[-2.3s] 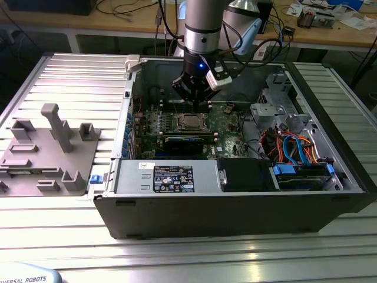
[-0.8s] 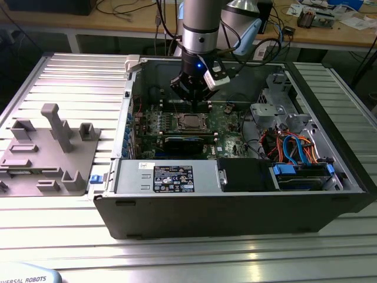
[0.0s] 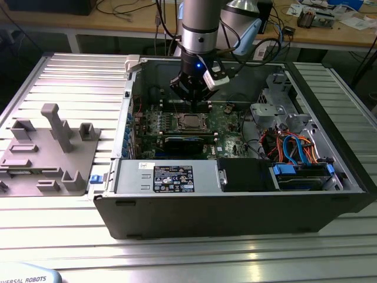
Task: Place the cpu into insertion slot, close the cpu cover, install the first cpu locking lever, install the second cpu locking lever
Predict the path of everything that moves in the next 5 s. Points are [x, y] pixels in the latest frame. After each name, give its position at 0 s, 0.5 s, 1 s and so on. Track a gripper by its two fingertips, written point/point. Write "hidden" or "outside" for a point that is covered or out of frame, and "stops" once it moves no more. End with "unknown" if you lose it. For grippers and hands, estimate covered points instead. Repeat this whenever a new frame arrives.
gripper: [194, 111]/[193, 111] [193, 110]/[193, 110] [193, 110]/[192, 110] [192, 110]/[191, 110] [190, 110]/[190, 110] [188, 110]/[188, 110] [187, 110]/[187, 110] [185, 110]/[185, 110] [184, 110]/[184, 110] [182, 110]/[182, 110] [181, 110]/[181, 110]

